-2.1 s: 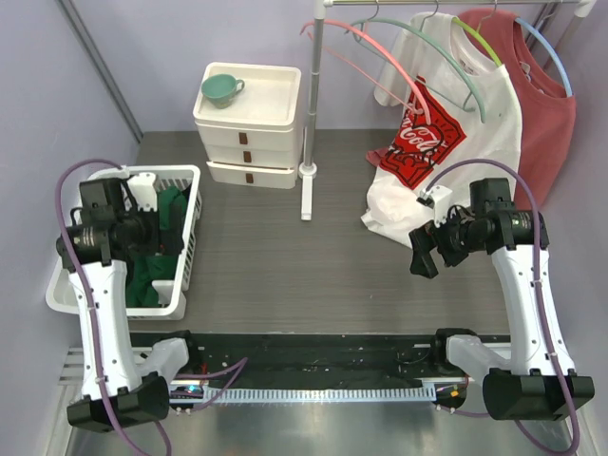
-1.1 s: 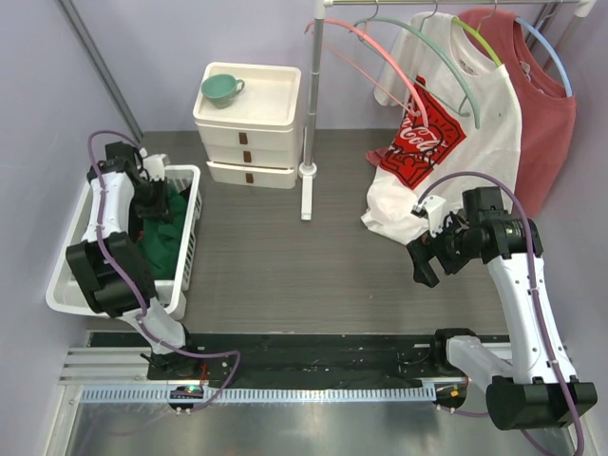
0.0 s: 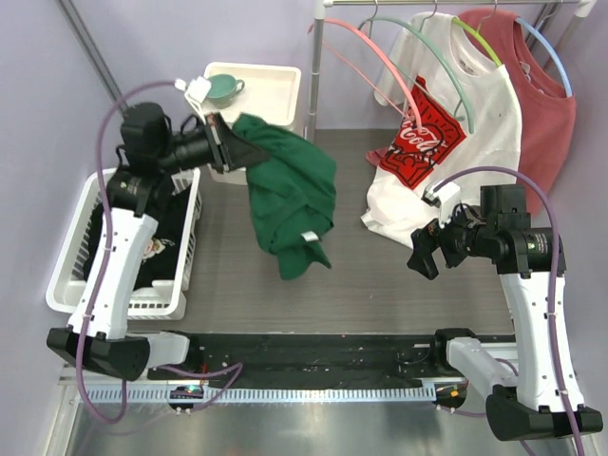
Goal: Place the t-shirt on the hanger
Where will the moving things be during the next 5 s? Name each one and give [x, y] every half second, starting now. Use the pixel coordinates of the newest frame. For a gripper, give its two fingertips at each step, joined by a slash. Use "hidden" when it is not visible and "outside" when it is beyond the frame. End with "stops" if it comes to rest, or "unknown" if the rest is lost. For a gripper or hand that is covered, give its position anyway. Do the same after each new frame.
green t-shirt: [290, 192] [266, 217] [241, 243] [252, 234] [302, 192] [321, 221] [326, 247] stops
robot's left gripper: [266, 151]/[267, 151] [228, 239]/[251, 222] [264, 216]/[279, 241] [262, 245]/[262, 246] [263, 168]/[263, 168] [246, 260]/[259, 283] [261, 228]/[269, 253] [252, 225]/[267, 246] [245, 220]/[259, 247] [311, 205]/[306, 227] [308, 224]/[299, 239]
robot's right gripper: [409, 263]/[434, 240] [405, 263]/[429, 242] [404, 265]/[427, 246] [407, 265]/[431, 247] [407, 261]/[431, 243] [402, 262]/[420, 248] [379, 293]/[384, 273] [353, 306]/[355, 286] [359, 278]/[359, 278] [394, 291]/[395, 291] [373, 295]/[382, 269]

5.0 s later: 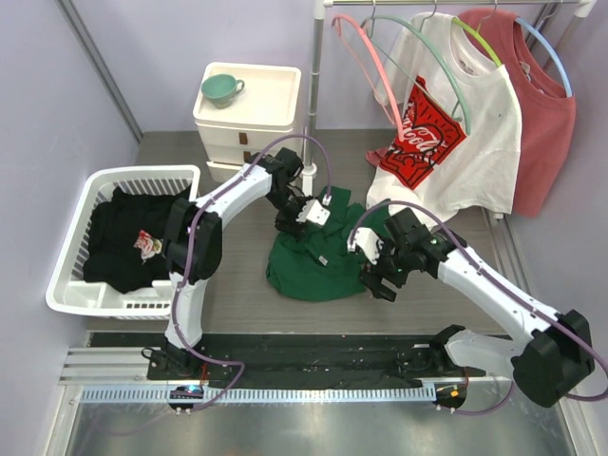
green t-shirt: [325, 247] [325, 247] [326, 246] [332, 234] [326, 225] [327, 257] [328, 261] [328, 261] [326, 261] [323, 261] [326, 211]
robot's left gripper: [308, 223]/[300, 238] [309, 215]/[297, 236] [314, 223]/[305, 236] [297, 199]/[297, 200] [266, 149]/[266, 150] [274, 258]/[274, 258] [260, 262]/[266, 280] [264, 285]/[266, 289] [251, 255]/[251, 255] [252, 256]/[252, 256] [238, 173]/[238, 173]
robot's right gripper: [375, 296]/[384, 269] [360, 290]/[368, 275] [362, 281]/[362, 281] [377, 228]/[377, 227] [419, 125]/[419, 125] [388, 263]/[388, 263] [373, 268]/[373, 267] [371, 269]/[371, 268] [369, 278]/[373, 259] [365, 275]/[367, 270] [377, 175]/[377, 175]

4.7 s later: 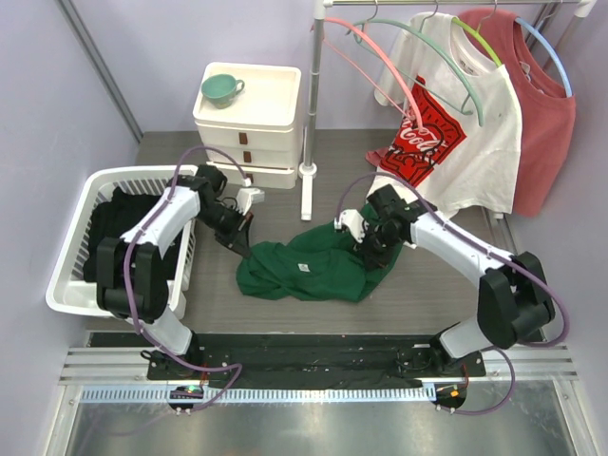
green t-shirt: [323, 261] [328, 172] [332, 245] [330, 271] stops
mint green hanger: [422, 67] [422, 67] [422, 67] [422, 67] [422, 67] [422, 67] [422, 67] [418, 66] [421, 62] [426, 88] [411, 169]
robot's left gripper: [249, 254]/[250, 254] [223, 128]/[223, 128] [246, 242]/[246, 242] [258, 283]/[258, 283] [245, 233]/[261, 266] [229, 186]/[254, 214] [233, 190]/[256, 217] [234, 191]/[256, 218] [231, 190]/[255, 216] [231, 190]/[254, 217] [235, 201]/[257, 226]
robot's right gripper: [368, 267]/[368, 267] [398, 120]/[398, 120] [408, 237]/[408, 236] [402, 284]/[402, 283] [400, 250]/[415, 216] [415, 95]/[457, 67] [437, 89]/[475, 69] [436, 93]/[449, 86] [446, 83]/[450, 81] [466, 105]/[471, 102] [490, 208]/[495, 206]

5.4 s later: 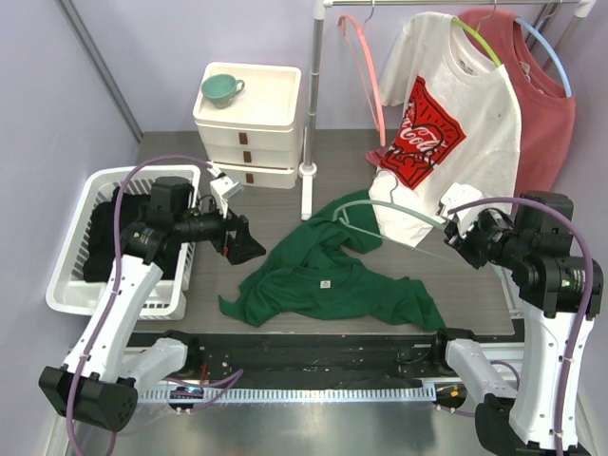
mint green hanger: [401, 228] [364, 249] [352, 269] [348, 273] [345, 273] [367, 279] [388, 282] [388, 279] [380, 272] [368, 268] [359, 267]
robot's left gripper: [248, 227]/[266, 249] [287, 242]/[295, 269] [298, 268]/[298, 270] [297, 275]/[297, 276] [294, 268]/[294, 269] [277, 265]/[282, 282] [280, 275]/[279, 286] [283, 270]/[282, 279] [282, 267]/[282, 267] [277, 268]/[277, 269] [277, 270]/[277, 270]
robot's right gripper: [446, 237]/[449, 233] [403, 246]/[404, 243] [396, 261]/[396, 256] [371, 285]/[370, 256] [357, 277]/[356, 262] [378, 282]/[378, 279] [394, 283]/[394, 280] [389, 277]/[390, 274] [382, 269]/[382, 266] [375, 266]/[375, 263] [373, 263]/[373, 260]

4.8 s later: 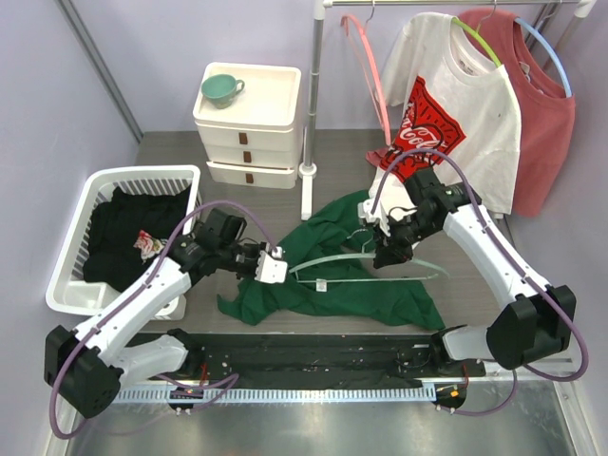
mint green hanger: [362, 267] [354, 267] [337, 270] [319, 269] [313, 269] [306, 271] [300, 289] [302, 292] [298, 288] [294, 264] [296, 259]
robot's left gripper: [276, 267]/[276, 268] [282, 267]/[282, 267] [293, 265]/[293, 265] [306, 261]/[306, 261] [289, 248]/[290, 273] [294, 257]/[294, 276] [286, 286]/[285, 288] [288, 286]/[288, 288] [286, 285]/[286, 287] [273, 267]/[274, 268] [272, 263]/[272, 265]
robot's right gripper: [375, 264]/[374, 261] [370, 265]/[370, 262] [355, 267]/[355, 264] [334, 266]/[334, 263] [327, 269]/[326, 265] [320, 272]/[320, 269] [345, 261]/[353, 237] [340, 277]/[353, 263] [351, 271]/[351, 271] [376, 257]/[376, 257] [383, 252]/[383, 252]

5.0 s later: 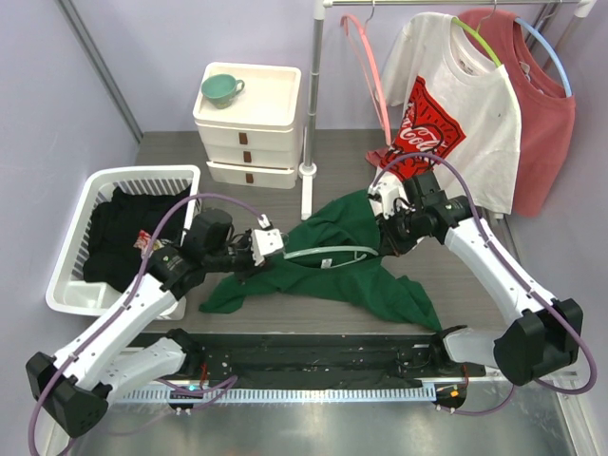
green t-shirt: [331, 263] [328, 260] [330, 252] [333, 253] [334, 253] [341, 257] [357, 258] [411, 244] [422, 186] [413, 124] [410, 107]
mint green hanger: [295, 259] [307, 255] [328, 241] [328, 244] [329, 245] [340, 248] [369, 245] [434, 203] [450, 121] [437, 55] [432, 43]
robot's left gripper: [272, 263]/[272, 265] [289, 253]/[289, 255] [313, 242]/[313, 244] [311, 243]/[311, 246] [314, 245]/[314, 247] [283, 234]/[287, 248] [255, 225]/[268, 260] [269, 213]/[281, 247] [275, 211]/[287, 246] [274, 216]/[287, 250] [272, 219]/[285, 253]
robot's right gripper: [383, 252]/[383, 252] [379, 239]/[379, 239] [374, 231]/[375, 229] [380, 247]/[386, 216] [363, 252]/[363, 241] [373, 246]/[373, 242] [406, 251]/[408, 247] [462, 248]/[466, 245] [467, 134]/[472, 132] [458, 74]/[463, 71] [449, 63]/[453, 61]

